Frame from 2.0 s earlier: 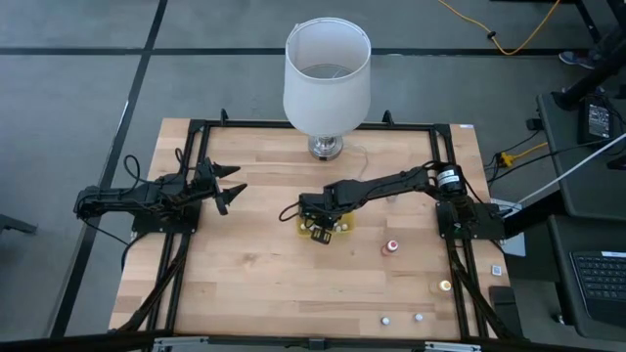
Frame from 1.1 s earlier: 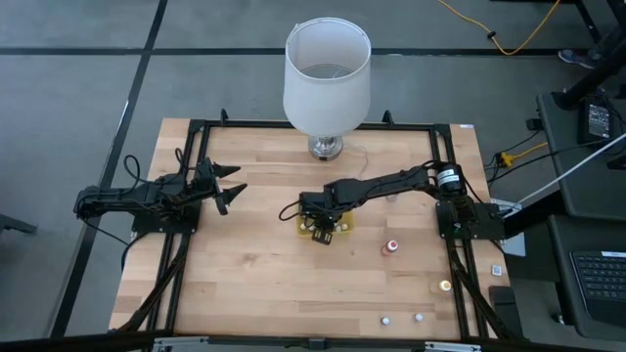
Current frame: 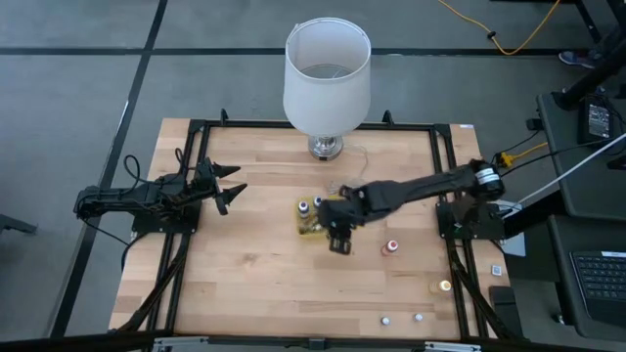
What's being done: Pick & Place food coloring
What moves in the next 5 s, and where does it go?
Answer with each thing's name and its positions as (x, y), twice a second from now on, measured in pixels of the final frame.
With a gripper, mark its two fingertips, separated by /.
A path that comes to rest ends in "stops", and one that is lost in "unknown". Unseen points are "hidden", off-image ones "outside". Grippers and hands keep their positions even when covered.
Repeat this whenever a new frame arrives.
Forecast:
robot's right gripper: (332, 232)/(334, 222) (365, 289)/(367, 274) (389, 323)/(394, 305) (385, 330)/(390, 315) (383, 327)/(387, 311) (384, 323)/(386, 315) (379, 318)/(380, 313) (370, 294)/(370, 289) (346, 251)/(346, 247) (335, 205)/(336, 201) (329, 207)/(330, 203)

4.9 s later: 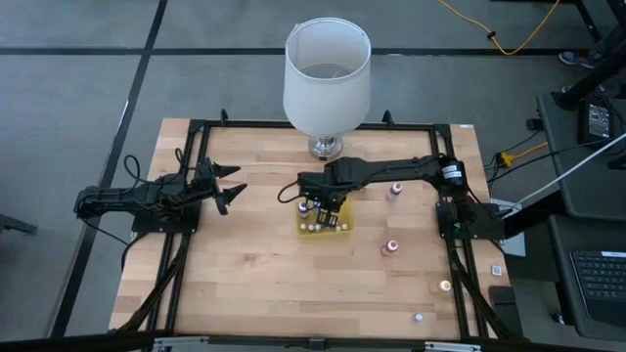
robot's right gripper: (329, 205)/(330, 201) (329, 214)/(331, 210) (328, 220)/(330, 216) (328, 223)/(330, 219) (328, 224)/(330, 217) (329, 220)/(331, 214) (336, 242)/(337, 235) (370, 303)/(367, 283) (415, 329)/(409, 311) (424, 329)/(418, 311) (425, 328)/(420, 311)

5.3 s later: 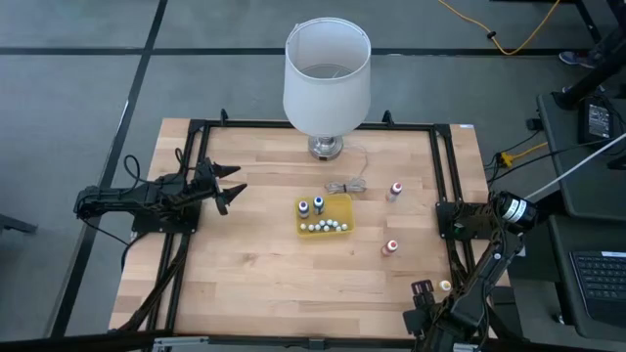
robot's right gripper: (422, 325)/(418, 309) (420, 325)/(417, 311) (417, 322)/(416, 318) (399, 307)/(398, 303) (365, 258)/(364, 253) (341, 214)/(341, 210) (329, 213)/(330, 209) (327, 217)/(327, 213) stops

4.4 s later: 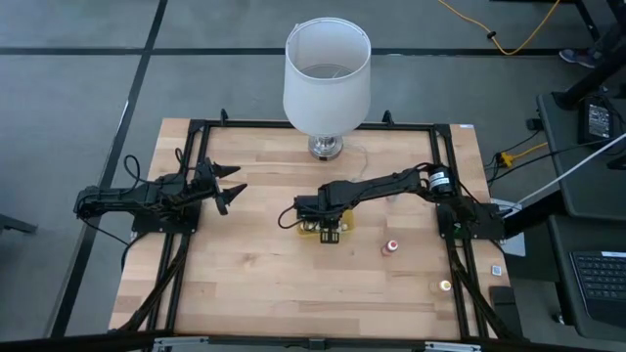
robot's right gripper: (327, 221)/(327, 217) (327, 221)/(327, 216) (326, 220)/(326, 215) (326, 221)/(326, 211) (330, 217)/(331, 207) (333, 209)/(336, 199) (353, 191)/(363, 178) (380, 189)/(393, 179) (393, 187)/(408, 181) (388, 187)/(404, 182) (388, 188)/(401, 185)

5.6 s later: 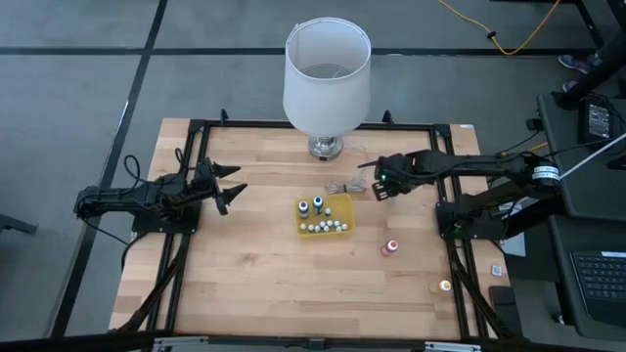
purple food coloring bottle: (394, 192) hidden hidden hidden hidden hidden hidden hidden (341, 200) stops
robot's right gripper: (390, 188)/(397, 186) (379, 186)/(384, 182) (360, 188)/(364, 182) (340, 199)/(344, 193) (339, 200)/(342, 194) (337, 200)/(341, 194) (339, 200)/(342, 194) (335, 199)/(341, 185) (347, 210)/(352, 192) (381, 239)/(379, 218) (399, 250)/(396, 230)

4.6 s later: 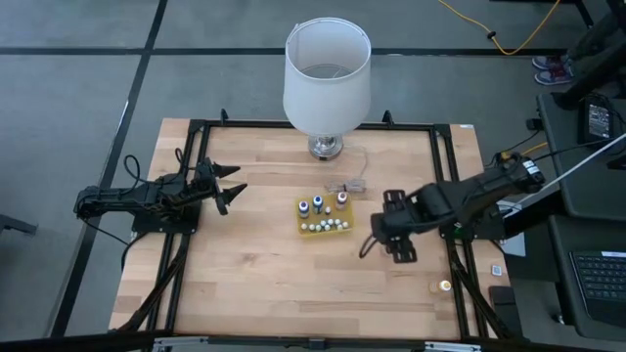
robot's right gripper: (388, 243)/(385, 222) (400, 252)/(397, 233) (393, 257)/(391, 238) (393, 257)/(390, 239) (392, 252)/(391, 244) (382, 242)/(382, 233) (358, 222)/(357, 213) (346, 215)/(346, 207) (347, 217)/(347, 209) (343, 218)/(344, 208) (355, 213)/(356, 202)

